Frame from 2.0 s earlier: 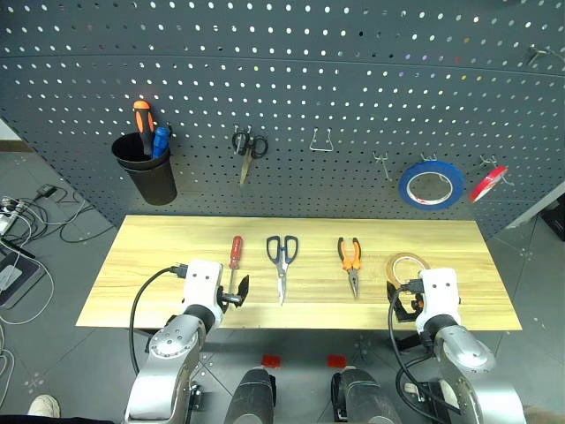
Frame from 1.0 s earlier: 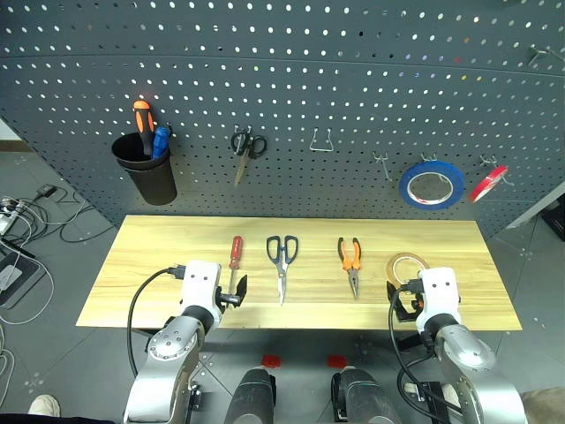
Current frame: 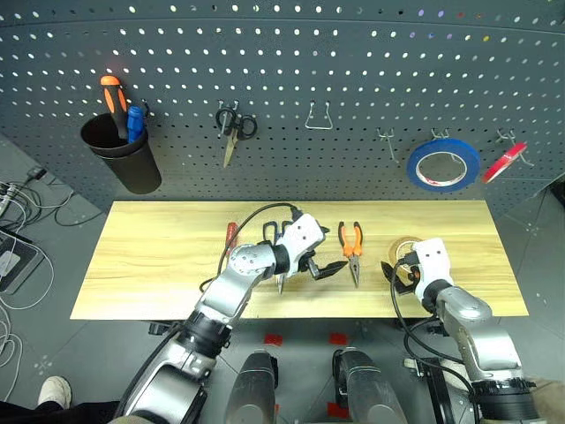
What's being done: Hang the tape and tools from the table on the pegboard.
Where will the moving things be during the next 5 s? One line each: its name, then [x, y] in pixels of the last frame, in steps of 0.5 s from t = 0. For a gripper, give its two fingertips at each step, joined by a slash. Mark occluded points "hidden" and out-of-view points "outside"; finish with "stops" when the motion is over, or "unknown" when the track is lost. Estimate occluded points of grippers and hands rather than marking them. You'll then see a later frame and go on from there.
yellow tape roll: [410, 256] [410, 249] [410, 248] [412, 250] [414, 233] [396, 178] [385, 183] [382, 173] [385, 171] [385, 157] [386, 153]
left gripper: [329, 230]/[348, 261] [357, 235]/[368, 272] [357, 234]/[369, 271] [350, 223]/[364, 261] [323, 211]/[346, 245] [323, 183]/[353, 216] [329, 180]/[358, 213] [316, 221]/[341, 253] [288, 257]/[311, 288] [279, 246]/[303, 276] [277, 247]/[300, 276]
right gripper: [381, 261]/[422, 257] [376, 256]/[415, 252] [389, 253]/[405, 251] [392, 255]/[399, 253] [386, 246]/[394, 239] [365, 200]/[373, 192] [358, 202]/[367, 193] [348, 251]/[376, 226] [337, 258]/[367, 242] [341, 256]/[365, 249] [342, 249]/[358, 246]

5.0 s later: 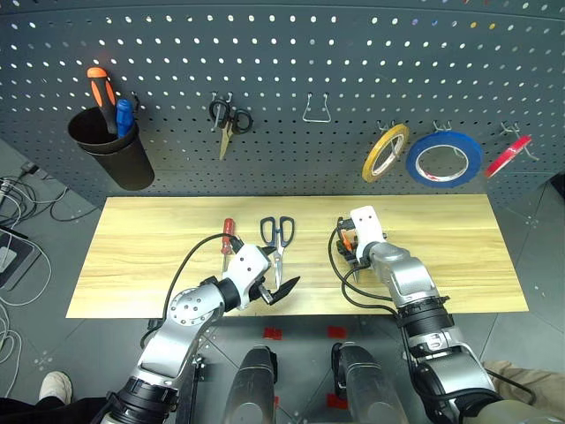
yellow tape roll: [386, 153] [385, 152] [387, 160] [387, 173] [386, 176] [387, 175] [388, 174] [389, 169] [386, 155] [385, 144] [385, 145]
orange-handled pliers: [350, 245] [352, 242] [336, 195] [333, 105] [323, 89] [330, 114] [332, 119] [331, 113] [324, 96] [319, 83] [320, 84]
blue-handled scissors: [277, 245] [277, 244] [281, 249] [285, 257] [285, 259] [287, 258] [287, 257] [286, 255] [281, 246] [277, 238] [274, 227]
red-handled screwdriver: [226, 250] [226, 250] hidden [237, 263] [237, 263] [238, 263] [238, 262] [235, 260] [229, 251] [223, 245] [224, 245]
left gripper: [277, 247]/[300, 276] [279, 240]/[304, 269] [273, 228]/[303, 254] [268, 177]/[306, 196] [270, 145]/[309, 164] [269, 143]/[308, 160] [258, 169]/[300, 182] [246, 210]/[288, 216] [256, 239]/[282, 242] [267, 260]/[274, 261] [262, 248]/[267, 250]
right gripper: [342, 249]/[358, 246] [344, 247]/[358, 241] [325, 204]/[347, 192] [318, 119]/[348, 105] [308, 103]/[338, 89] [305, 115]/[343, 101] [318, 152]/[356, 137] [326, 205]/[360, 184] [316, 238]/[342, 210] [307, 266]/[328, 231] [313, 247]/[338, 216]

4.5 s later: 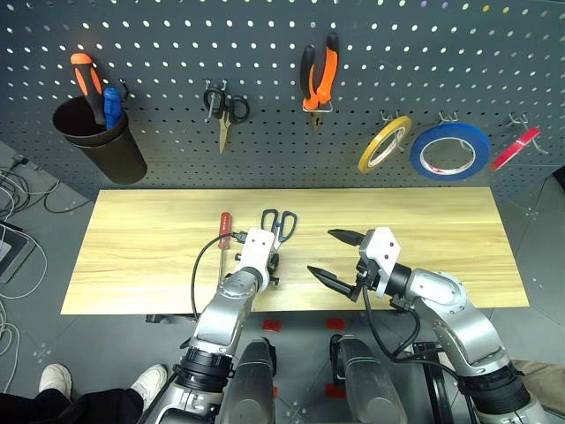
yellow tape roll: [385, 144] [385, 145] [386, 147] [385, 161] [384, 166] [382, 169] [385, 170] [387, 162] [388, 147] [390, 149] [390, 152]
orange-handled pliers: [319, 83] [320, 84] [322, 85] [327, 104] [327, 110] [326, 113] [326, 115] [327, 104] [324, 85] [327, 88] [329, 91]
blue-handled scissors: [277, 238] [274, 227] [270, 216] [247, 182] [242, 162] [248, 151] [248, 152] [248, 140] [236, 123] [239, 124] [241, 126]
red-handled screwdriver: [223, 245] [224, 245] [225, 245] [231, 254] [232, 256] [232, 258] [232, 260] [231, 254] [225, 245] [222, 235] [217, 223]
left gripper: [267, 260]/[274, 261] [262, 248]/[267, 250] [256, 236]/[260, 238] [230, 207]/[238, 210] [219, 195]/[236, 201] [215, 196]/[244, 207] [208, 213]/[249, 225] [189, 228]/[230, 230] [217, 239]/[238, 240] [218, 231]/[229, 233] [214, 221]/[222, 224]
right gripper: [307, 266]/[328, 231] [313, 247]/[338, 216] [320, 229]/[348, 201] [321, 211]/[353, 184] [321, 209]/[354, 182] [322, 211]/[354, 184] [317, 226]/[345, 195] [283, 252]/[302, 212] [275, 249]/[296, 210] [283, 241]/[304, 205] [290, 230]/[315, 195]

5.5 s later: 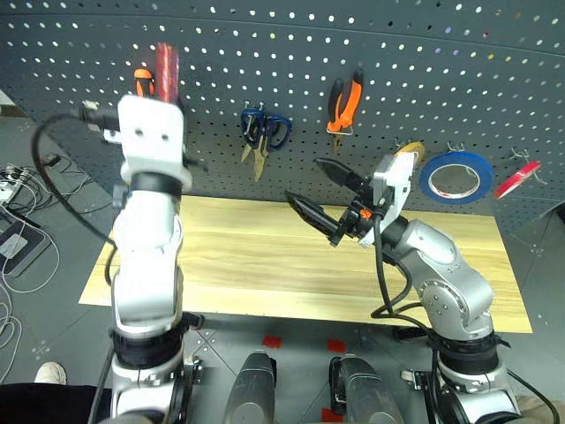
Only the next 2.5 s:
red-handled screwdriver: [166, 99] hidden hidden hidden [125, 111] [133, 119]
left gripper: [160, 106]/[177, 106] [128, 63]/[146, 63] [110, 62]/[144, 58] [88, 67]/[147, 58] [173, 85]/[230, 85] [215, 212]/[262, 214]
right gripper: [285, 192]/[315, 160] [258, 168]/[292, 138] [253, 164]/[289, 134] [255, 164]/[290, 134] [292, 160]/[332, 130] [350, 219]/[388, 206]

